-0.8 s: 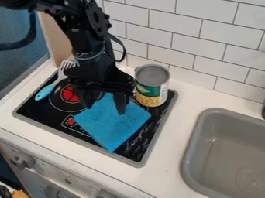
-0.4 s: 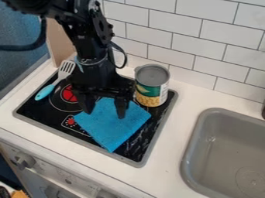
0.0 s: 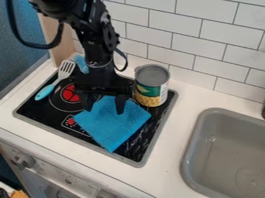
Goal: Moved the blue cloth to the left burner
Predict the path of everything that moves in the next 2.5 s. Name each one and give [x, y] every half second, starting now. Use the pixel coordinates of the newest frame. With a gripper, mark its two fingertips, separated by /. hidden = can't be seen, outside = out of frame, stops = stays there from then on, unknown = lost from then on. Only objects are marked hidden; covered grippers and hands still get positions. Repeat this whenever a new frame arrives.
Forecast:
blue cloth: [112, 119] [112, 119] [113, 115] [110, 99] [98, 86] [97, 82]
green and yellow can: [152, 86] [152, 86] [152, 86] [153, 83] [154, 80] [154, 80]
blue plush toy: [89, 62] [89, 62] [89, 62] [89, 61] [86, 57] [84, 56]
black robot gripper: [88, 111]/[120, 114] [93, 119]/[123, 123] [98, 115]/[125, 119] [96, 98]/[123, 100] [84, 86]/[111, 86] [84, 82]/[109, 80]

